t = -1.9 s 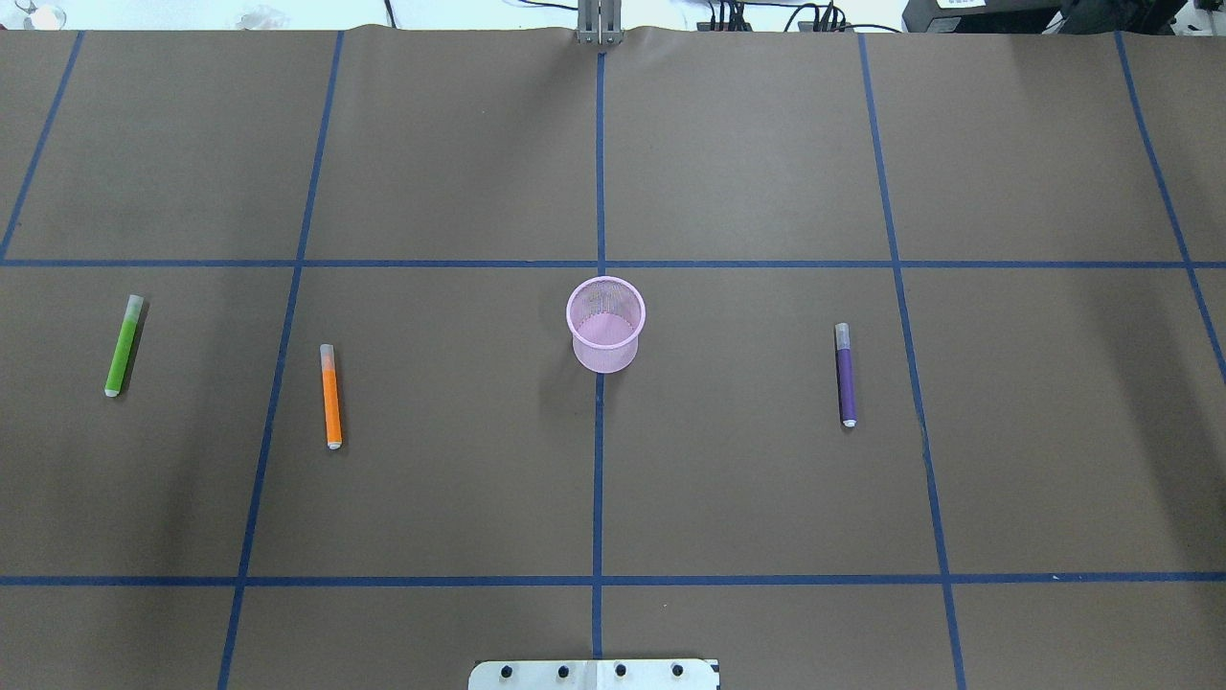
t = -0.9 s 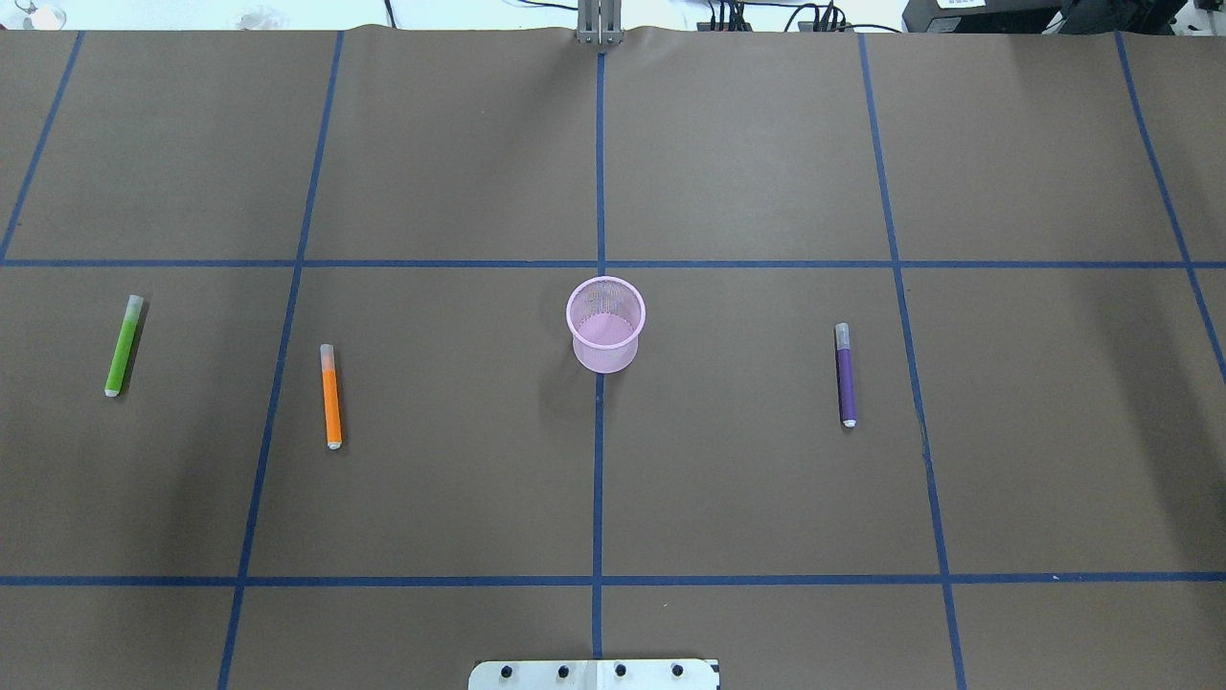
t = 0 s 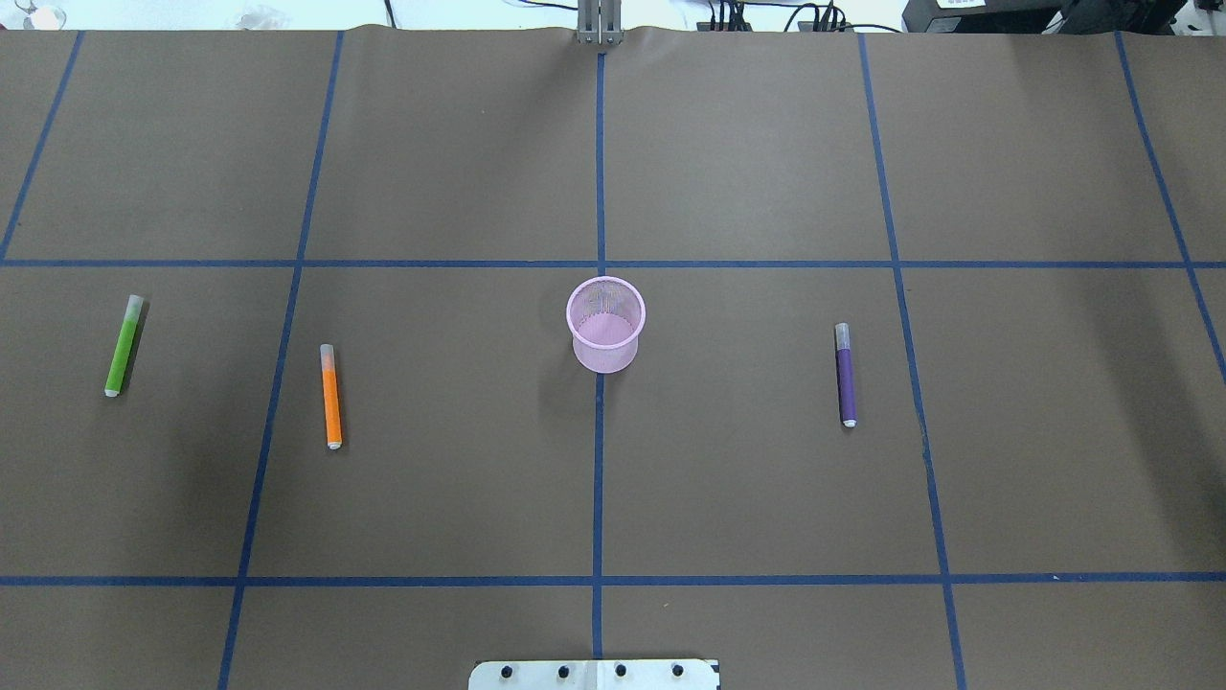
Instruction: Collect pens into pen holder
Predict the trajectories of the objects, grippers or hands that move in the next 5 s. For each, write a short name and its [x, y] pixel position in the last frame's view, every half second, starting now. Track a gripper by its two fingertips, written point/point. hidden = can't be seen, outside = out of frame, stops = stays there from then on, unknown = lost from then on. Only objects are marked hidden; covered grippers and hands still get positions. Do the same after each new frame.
robot's left gripper: outside outside/[54, 267] [49, 310]/[122, 309] [82, 323]/[149, 326] [95, 319]/[156, 322] [98, 321]/[154, 324] [99, 324]/[149, 327] [101, 325]/[148, 328] [104, 326]/[146, 329] [108, 330]/[148, 333] [114, 332]/[147, 334]

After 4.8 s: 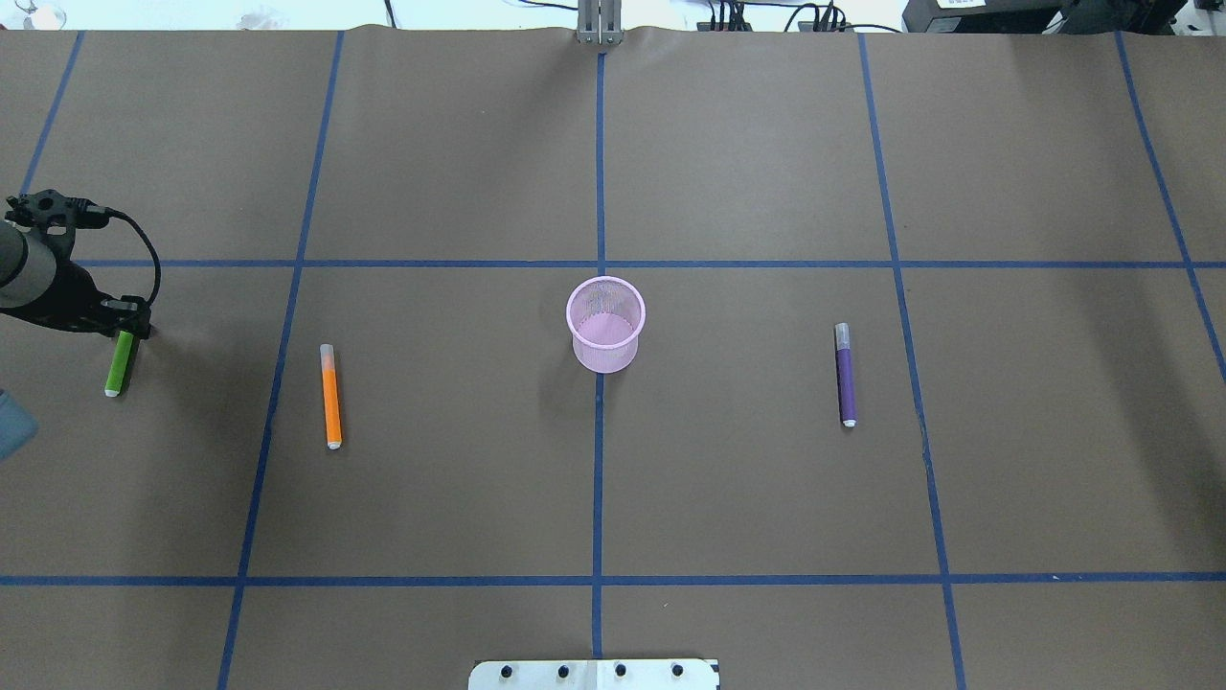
green pen: [123, 345] [123, 345] [130, 312] [139, 275] [161, 225] [221, 134] [258, 94] [277, 89] [284, 93] [297, 97] [321, 103]
robot's left gripper: [112, 332]/[148, 334] [120, 332]/[142, 334] [131, 328]/[143, 329] [142, 279]/[155, 280] [170, 193]/[183, 195] [229, 99]/[243, 100] [257, 71]/[271, 71] [273, 68]/[288, 68] [281, 75]/[295, 76] [285, 78]/[299, 78] [337, 86]/[351, 88]

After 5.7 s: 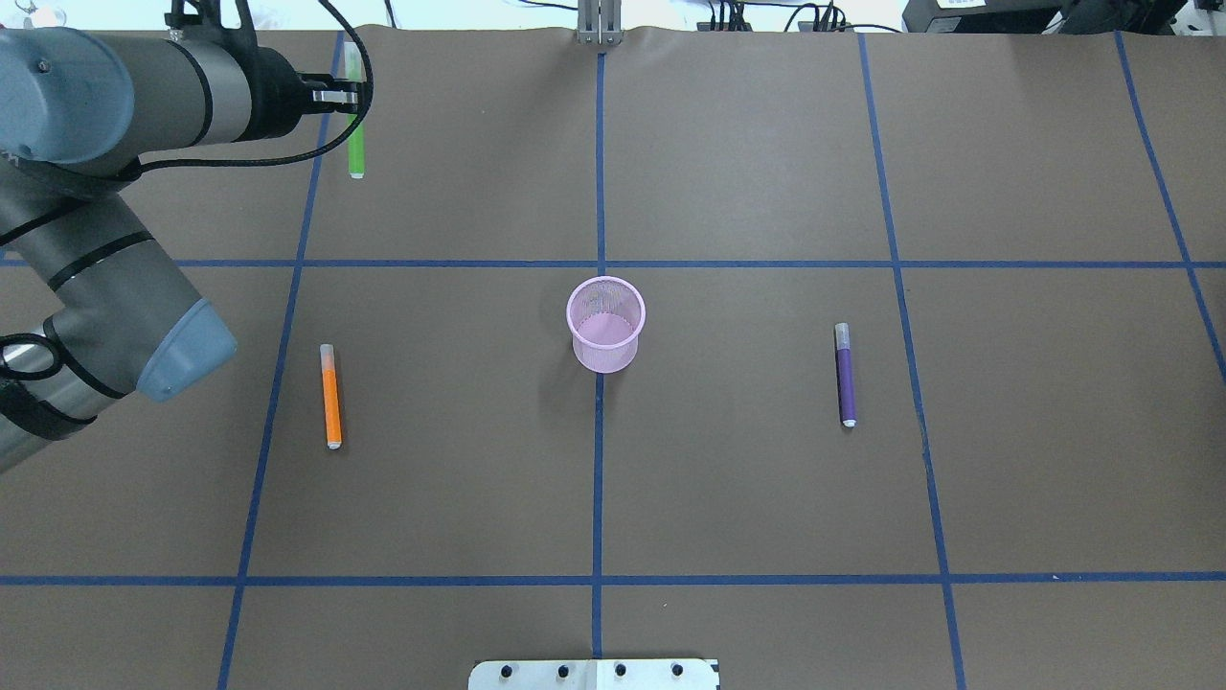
green pen: [354, 109] [359, 111] [360, 114] [360, 116] [360, 117] [360, 117] [360, 116] [360, 114] [384, 98] [467, 155] [528, 205]
robot's left gripper: [358, 91]/[371, 92] [359, 92]/[373, 94] [359, 95]/[372, 96] [358, 97]/[371, 98] [358, 97]/[371, 99] [358, 97]/[371, 98] [358, 96]/[371, 98] [358, 94]/[372, 96] [385, 75]/[398, 76] [464, 132]/[479, 134] [546, 199]/[560, 201]

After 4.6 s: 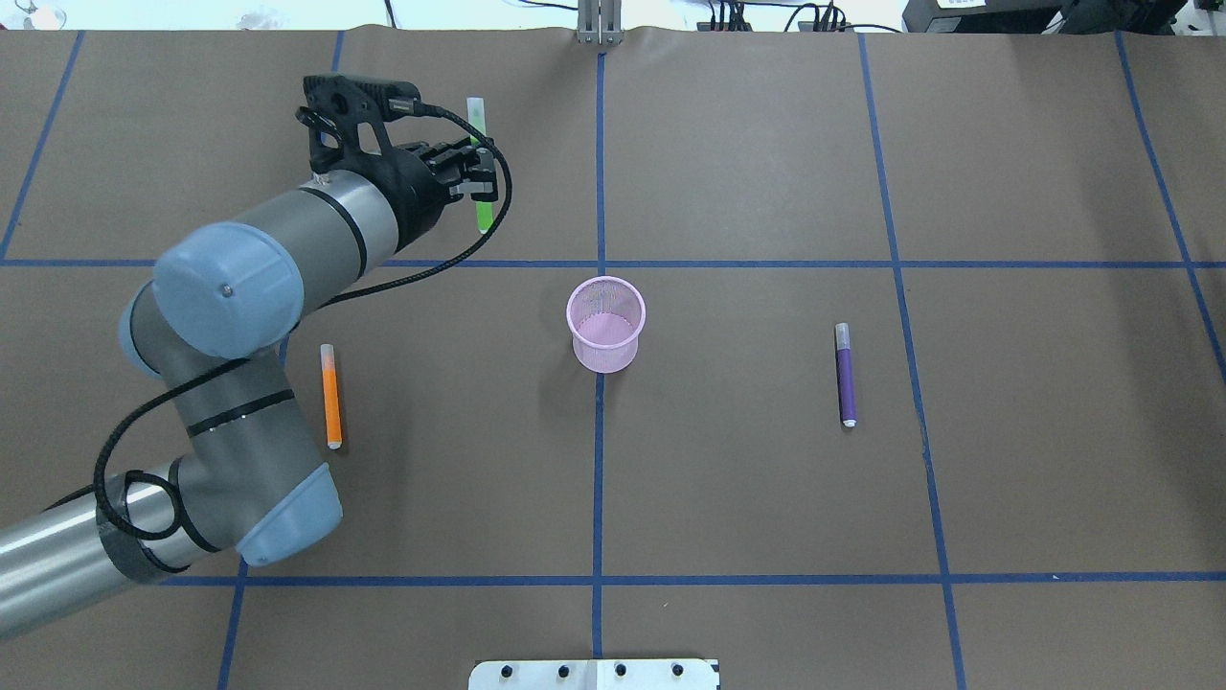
green pen: [481, 165] [542, 212] [622, 253] [617, 272] [611, 291] [612, 298] [612, 305] stops
yellow pen: hidden hidden [1174, 77] [1152, 67] [1131, 56] [1068, 38] [1004, 19] [941, 8] [881, 25] [798, 75] [715, 126]
robot's left gripper: [476, 142]/[490, 144] [561, 208]/[575, 210] [621, 229]/[635, 232] [615, 238]/[629, 241] [609, 244]/[626, 248] [584, 234]/[657, 252] [518, 205]/[593, 219] [391, 198]/[473, 202] [309, 239]/[395, 239] [253, 278]/[336, 281] [242, 303]/[320, 300]
robot's right gripper: outside outside [1158, 76]/[1169, 75] [1130, 67]/[1141, 66] [1121, 55]/[1132, 54] [1092, 15]/[1103, 13] outside outside [795, 50]/[809, 48] [712, 111]/[726, 108] [688, 134]/[702, 130]

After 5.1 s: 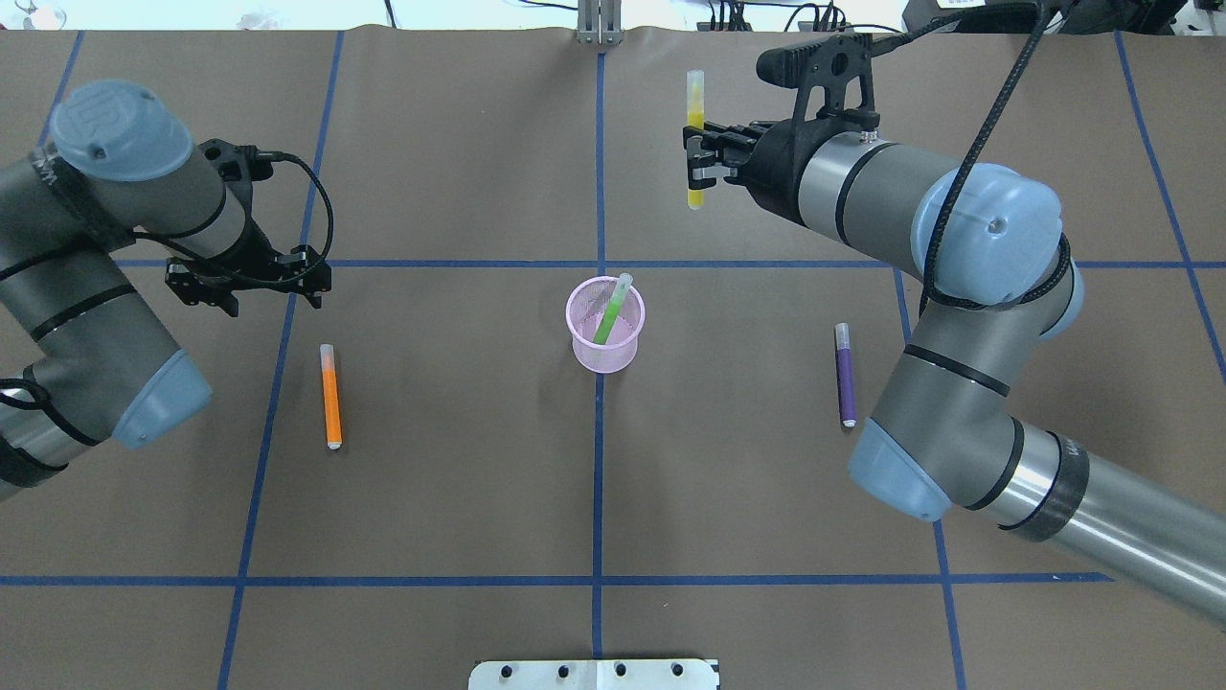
orange pen: [331, 397] [331, 397] [331, 397] [331, 397] [331, 397] [331, 397] [331, 395] [331, 394] [324, 365] [310, 309] [303, 297]
yellow pen: [695, 138] [692, 140] [692, 140] [692, 140] [691, 142] [690, 144] [690, 142] [690, 141] [673, 162] [637, 210] [611, 252]
robot's left gripper: [242, 309]/[318, 302] [269, 345]/[340, 330] [289, 366]/[349, 353] [306, 372]/[345, 364] [310, 377]/[346, 370] [314, 378]/[342, 372] [319, 382]/[345, 377] [327, 381]/[340, 378] [314, 350]/[327, 347] [302, 287]/[316, 284] [296, 278]/[310, 275]
robot's right gripper: [686, 136]/[699, 133] [682, 139]/[696, 135] [682, 138]/[696, 135] [683, 138]/[696, 134] [682, 139]/[695, 136] [681, 141]/[694, 137] [681, 141]/[694, 137] [680, 139]/[694, 136] [671, 148]/[685, 144] [622, 213]/[636, 208] [600, 247]/[613, 242]

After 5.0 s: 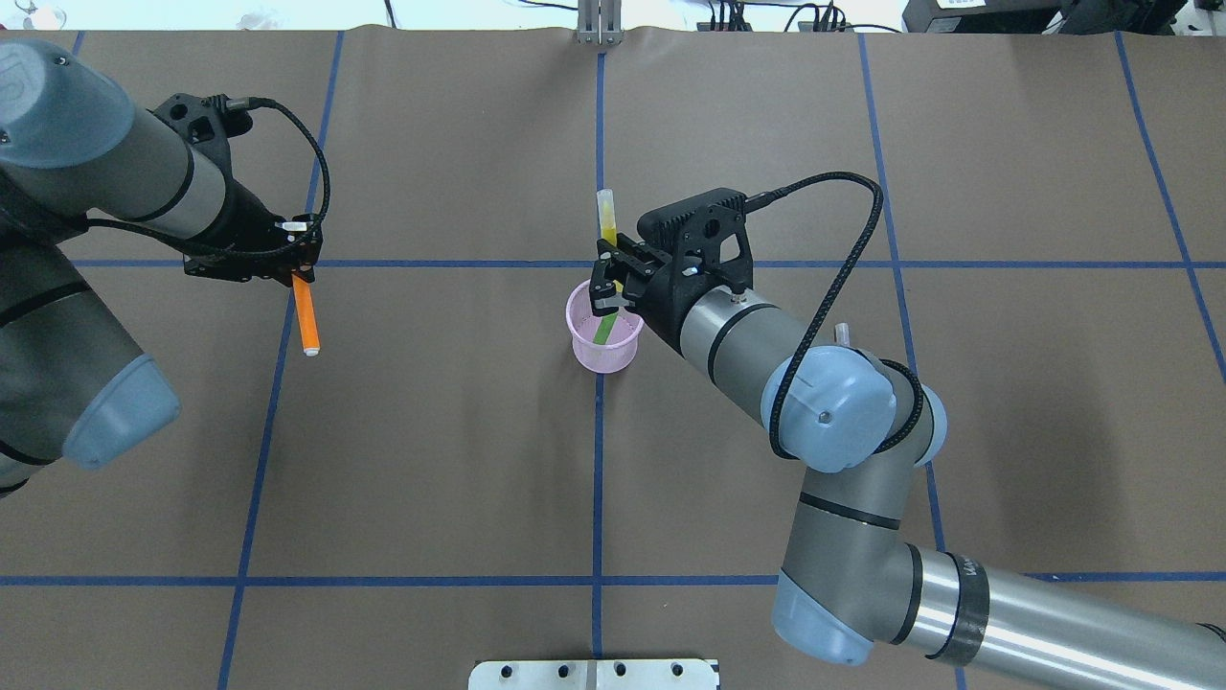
orange pen: [303, 297] [303, 297] [304, 291] [308, 275] [323, 223] [348, 137] [423, 149] [526, 197] [546, 201] [565, 206] [573, 211]
yellow pen: [611, 251] [611, 267] [611, 280] [611, 300] [611, 310] stops
robot's left gripper: [296, 278]/[310, 275] [294, 278]/[309, 275] [293, 279]/[307, 276] [297, 275]/[311, 271] [311, 204]/[326, 201] [341, 110]/[356, 109] [421, 130]/[435, 131] [520, 174]/[533, 176] [553, 176]/[567, 178] [560, 186]/[574, 188] [569, 192]/[583, 193]
robot's right gripper: [600, 246]/[613, 241] [599, 267]/[611, 262] [578, 266]/[593, 261] [555, 279]/[619, 256] [554, 269]/[628, 247] [665, 235]/[740, 224] [805, 225]/[881, 230] [837, 261]/[911, 269] [821, 301]/[892, 306] [813, 325]/[884, 328] [814, 334]/[883, 336]

